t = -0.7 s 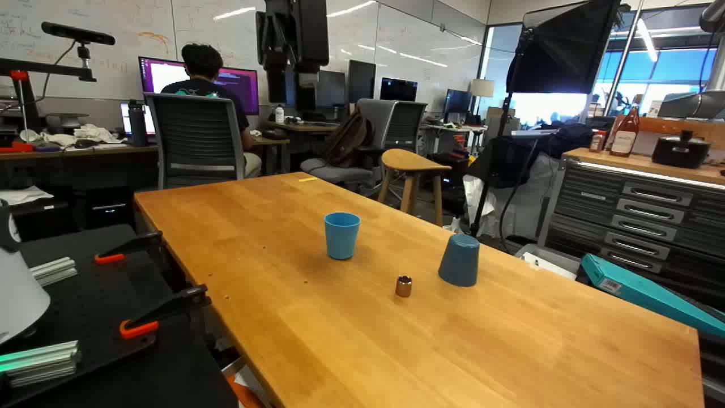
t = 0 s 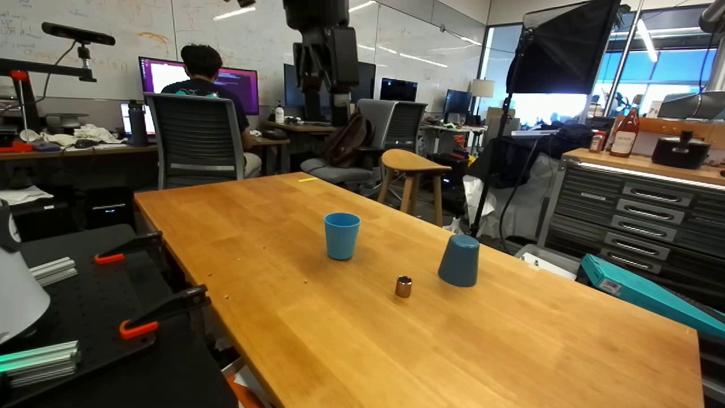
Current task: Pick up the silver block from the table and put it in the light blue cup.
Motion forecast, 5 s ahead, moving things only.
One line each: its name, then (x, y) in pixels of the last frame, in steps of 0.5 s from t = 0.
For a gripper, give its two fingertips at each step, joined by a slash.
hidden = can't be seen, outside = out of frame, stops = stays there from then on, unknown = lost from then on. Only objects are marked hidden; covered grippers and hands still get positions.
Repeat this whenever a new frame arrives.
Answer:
small silver block: (403, 287) (403, 287) (403, 287) (403, 287) (403, 287) (403, 287) (403, 287) (397, 264) (372, 225) (347, 204) (342, 209)
gripper: (340, 128)/(315, 122) (395, 179)/(373, 169) (433, 231)/(412, 217) (445, 269)/(423, 251) (414, 298)/(399, 277) (400, 300)/(393, 287) (408, 296)/(404, 288) (404, 280)/(399, 273) (374, 232)/(368, 225) (348, 212)/(344, 205) (341, 214)/(336, 207)

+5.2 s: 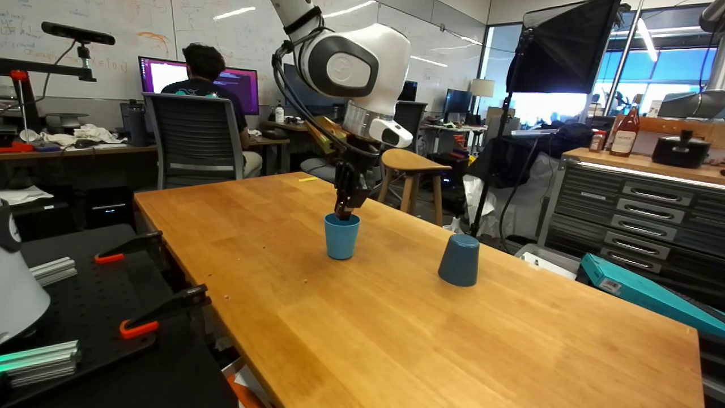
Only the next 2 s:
gripper: (343, 221)/(339, 214) (349, 231)/(342, 219) (354, 222)/(352, 219) (378, 191)/(374, 189) (410, 140)/(381, 142)

